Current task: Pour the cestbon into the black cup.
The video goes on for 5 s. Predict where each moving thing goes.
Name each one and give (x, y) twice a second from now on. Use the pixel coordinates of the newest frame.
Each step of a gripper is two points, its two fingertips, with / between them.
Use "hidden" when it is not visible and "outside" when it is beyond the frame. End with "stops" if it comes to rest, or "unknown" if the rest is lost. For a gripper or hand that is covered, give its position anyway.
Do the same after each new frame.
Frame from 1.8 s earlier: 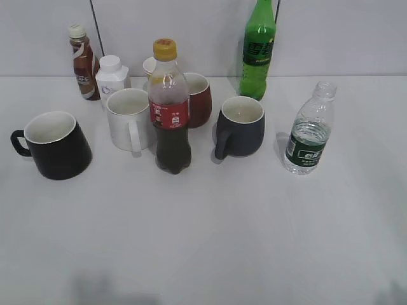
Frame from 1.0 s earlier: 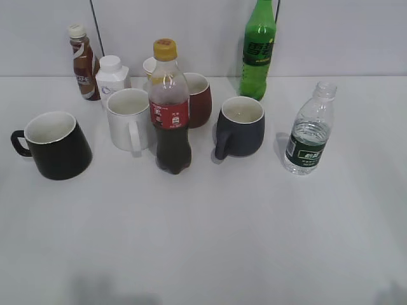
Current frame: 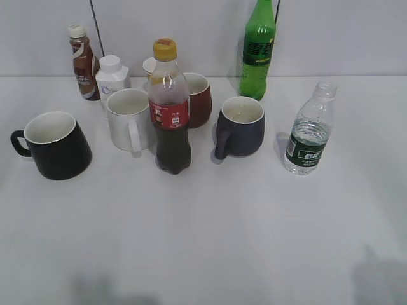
black mug: (55, 146) (55, 146) (55, 146) (55, 146) (55, 146) (49, 151) (43, 157) (34, 148) (26, 115) (61, 124) (103, 144)
clear water bottle with green label: (310, 130) (310, 130) (310, 130) (310, 130) (310, 130) (310, 130) (310, 130) (310, 130) (311, 130) (308, 125) (292, 119)
robot's left gripper: outside outside outside/(12, 156) (7, 150)/(28, 153) (13, 139)/(33, 143) (29, 137)/(37, 139) (19, 138)/(22, 139) (6, 129)/(9, 130) outside (33, 97)/(36, 97) (76, 125)/(78, 126)
robot's right gripper: outside outside outside outside outside outside (403, 86)/outside (331, 132)/(367, 123) (306, 169)/(336, 163) (291, 134)/(320, 127) (292, 134)/(316, 125)

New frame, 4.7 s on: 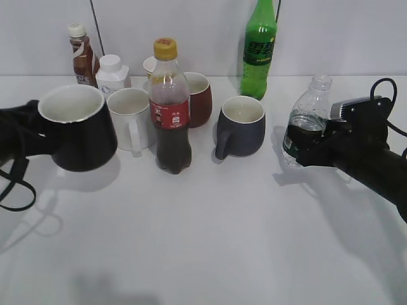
black mug: (75, 128) (119, 152) (163, 177) (184, 181) (185, 180) (187, 181) (188, 183) (189, 184) (183, 164) (93, 118) (70, 135)
clear water bottle with green label: (307, 123) (283, 118) (260, 113) (253, 108) (255, 100) (256, 96) (256, 93) (256, 94) (261, 100) (307, 96) (324, 107)
robot's left gripper: (45, 109)/(48, 109) (97, 136)/(100, 137) (139, 156)/(142, 158) (159, 145)/(161, 146) (161, 144)/(163, 145) (165, 145)/(167, 147) (165, 146)/(168, 147) (164, 145)/(167, 147) (158, 129)/(160, 130) (49, 95)/(52, 95) (6, 111)/(9, 111)
robot's right gripper: (292, 132)/(316, 125) (278, 125)/(303, 109) (250, 125)/(270, 93) (255, 124)/(266, 88) (258, 112)/(266, 76) (261, 107)/(265, 72) (260, 101)/(264, 66) (260, 104)/(265, 68) (252, 118)/(274, 87) (288, 114)/(320, 101) (333, 109)/(364, 105)

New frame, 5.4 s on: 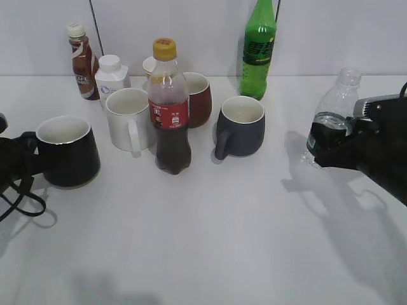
clear water bottle with green label: (332, 119) (324, 133) (323, 135) (323, 135) (323, 135) (323, 135) stops
robot's left gripper: (33, 138)/(36, 138) (36, 138)/(39, 138) (30, 150)/(39, 151) (24, 158)/(38, 158) (26, 161)/(43, 162) (21, 171)/(38, 173) (11, 167)/(30, 169) (13, 152)/(31, 155) outside/(16, 126) outside outside
robot's right gripper: (317, 128)/(345, 123) (309, 144)/(336, 139) (309, 144)/(335, 139) (309, 144)/(335, 139) (309, 144)/(335, 139) (309, 144)/(335, 139) (309, 145)/(336, 140) (307, 147)/(340, 140) (334, 77)/(375, 68) (399, 9)/outside outside

